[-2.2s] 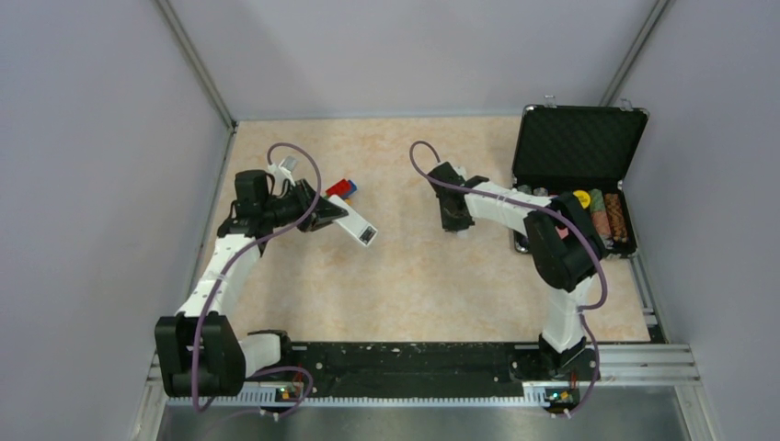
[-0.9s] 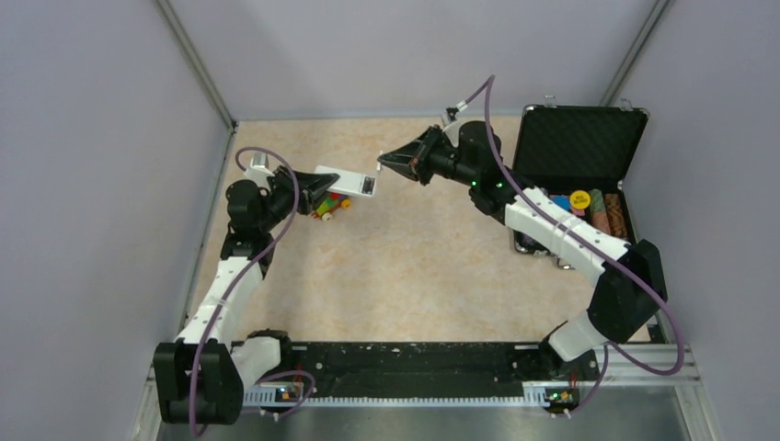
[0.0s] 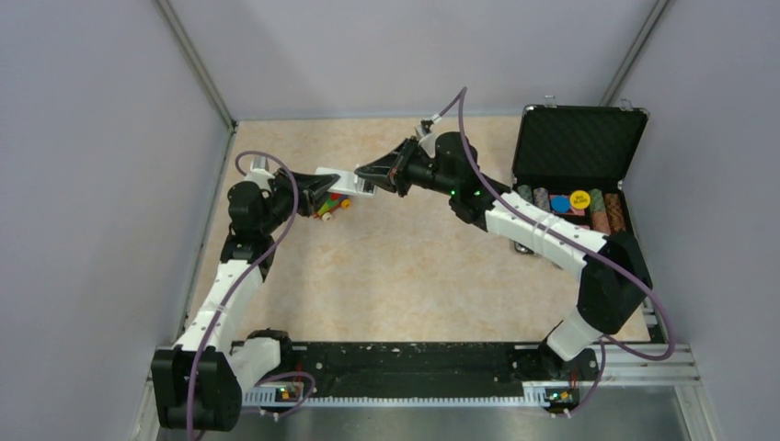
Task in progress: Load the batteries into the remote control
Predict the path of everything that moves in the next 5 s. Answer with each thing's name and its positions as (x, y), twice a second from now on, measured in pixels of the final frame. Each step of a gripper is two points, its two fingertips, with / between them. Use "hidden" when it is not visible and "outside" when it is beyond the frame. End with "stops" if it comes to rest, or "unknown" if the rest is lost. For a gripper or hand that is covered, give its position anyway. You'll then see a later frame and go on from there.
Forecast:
white battery cover: (360, 180) (360, 181) (361, 182) (362, 183) (364, 183) (366, 183) (370, 185) stops
robot's right gripper: (355, 171)/(356, 172) (356, 171)/(356, 172) (358, 172)/(358, 172) (359, 175)/(359, 175) (368, 176)/(368, 177) (370, 178)/(371, 180) (374, 184)/(376, 187) (378, 187)/(380, 191) stops

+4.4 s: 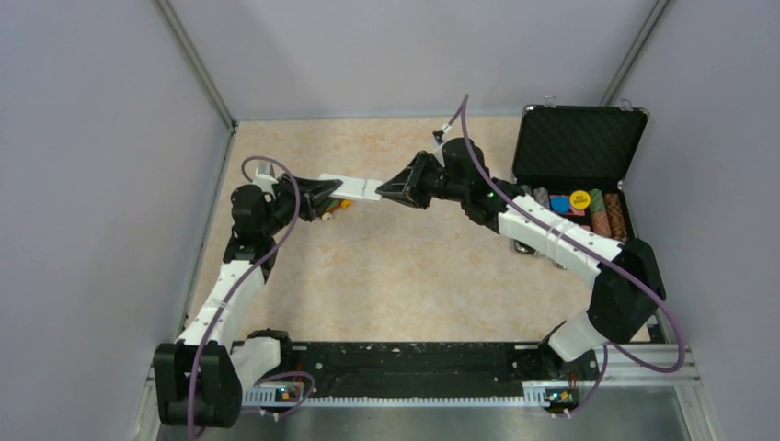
white remote control: (350, 188) (349, 185) (349, 183) (348, 181) (347, 181) (346, 182) (346, 182) (346, 177) (346, 177) (348, 173) (346, 169)
white battery cover: (373, 190) (373, 188) (373, 186) (372, 185) (371, 183) (370, 184) (370, 185) (370, 181) (370, 179) (374, 177) (371, 173)
robot's left gripper: (342, 187)/(341, 182) (342, 189)/(342, 183) (341, 182)/(341, 177) (341, 179)/(340, 174) (339, 178)/(339, 173) (339, 179)/(339, 174) (339, 179)/(339, 175) (339, 176)/(339, 171) (339, 173)/(339, 169) (341, 171)/(340, 167) (339, 167)/(338, 163)
robot's right gripper: (378, 190)/(380, 191) (380, 187)/(382, 188) (380, 186)/(380, 187) (379, 185)/(380, 187) (377, 183)/(378, 184) (377, 186)/(380, 189) (374, 186)/(380, 192) (368, 182)/(379, 191) (364, 180)/(369, 185) stops

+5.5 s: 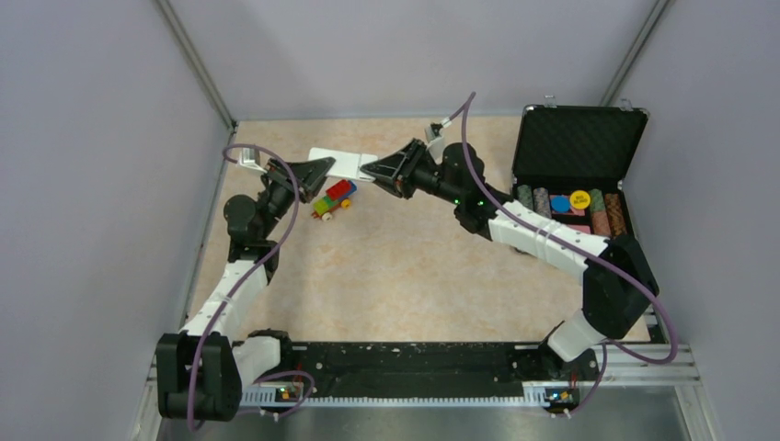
robot's left gripper: (334, 160)/(333, 157) (333, 157)/(332, 155) (332, 162)/(331, 159) (334, 172)/(333, 168) (334, 173)/(332, 169) (334, 172)/(332, 168) (335, 174)/(333, 170) (336, 177)/(334, 172) (337, 177)/(334, 173) (334, 173)/(332, 169) (329, 167)/(326, 163)
robot's right gripper: (361, 170)/(364, 176) (355, 177)/(357, 183) (355, 178)/(363, 192) (356, 173)/(367, 189) (368, 164)/(376, 178) (371, 167)/(377, 178) (370, 170)/(376, 177) (370, 172)/(376, 177) (366, 176)/(371, 179) (363, 173)/(367, 175) (356, 164)/(359, 166)

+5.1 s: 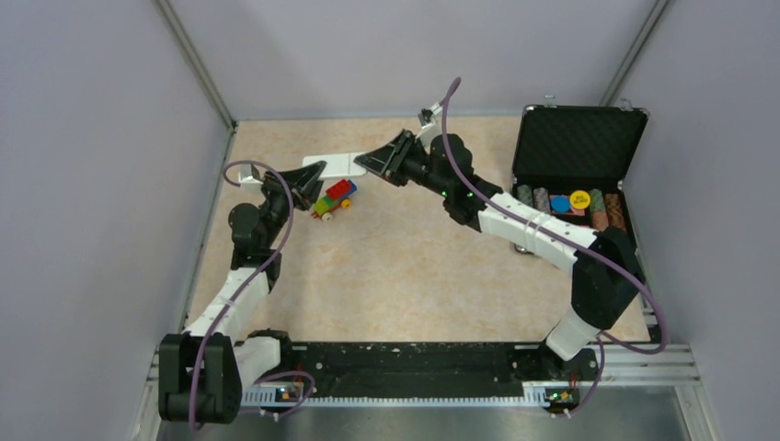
white remote control: (335, 166) (335, 154) (342, 150) (355, 162) (365, 176) (368, 186) (366, 176) (353, 186) (356, 188) (361, 192) (366, 195)
white battery cover: (358, 163) (358, 153) (358, 146) hidden (383, 192) (384, 206) (378, 196) (364, 202) (366, 201) hidden (373, 217)
robot's left gripper: (328, 165)/(325, 161) (329, 155)/(326, 150) (332, 143)/(332, 139) (355, 163)/(355, 161) (359, 166)/(360, 166) (365, 176)/(365, 177) (357, 168)/(365, 164) (341, 167)/(353, 154) (347, 178)/(358, 168) (347, 181)/(361, 173) (362, 172)/(370, 176)
robot's right gripper: (355, 162)/(358, 165) (353, 154)/(356, 156) (353, 146)/(358, 149) (353, 173)/(369, 180) (380, 195)/(389, 186) (380, 204)/(380, 199) (373, 193)/(375, 191) (360, 202)/(363, 199) (366, 202)/(370, 199) (353, 211)/(376, 192) (361, 198)/(375, 178)

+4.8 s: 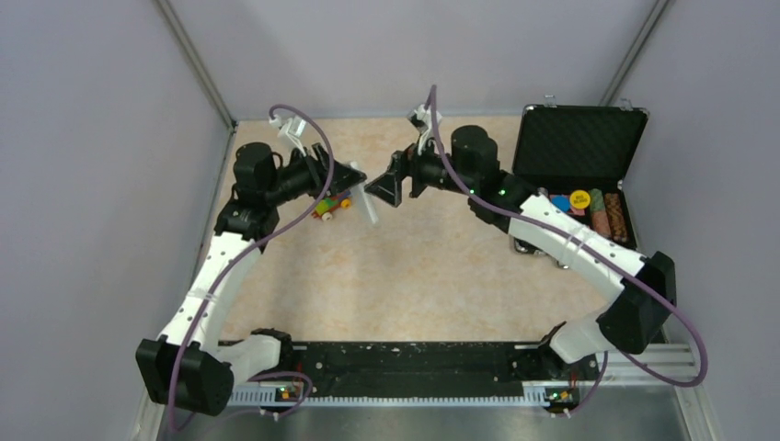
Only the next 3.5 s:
white remote control: (364, 192) (369, 199) (368, 200) (425, 213) (455, 235) (467, 247) stops
robot's left gripper: (353, 176)/(365, 175) (366, 174)/(371, 181) (366, 176)/(370, 182) (306, 180)/(337, 174) (287, 211)/(320, 200) (274, 233)/(305, 213) (264, 248)/(292, 228) (235, 269)/(268, 254)
robot's right gripper: (364, 189)/(385, 170) (360, 210)/(369, 190) (359, 210)/(362, 200) (404, 212)/(419, 212) (455, 243)/(474, 242) (454, 251)/(485, 250) (489, 216)/(529, 221) (607, 221)/(641, 232)

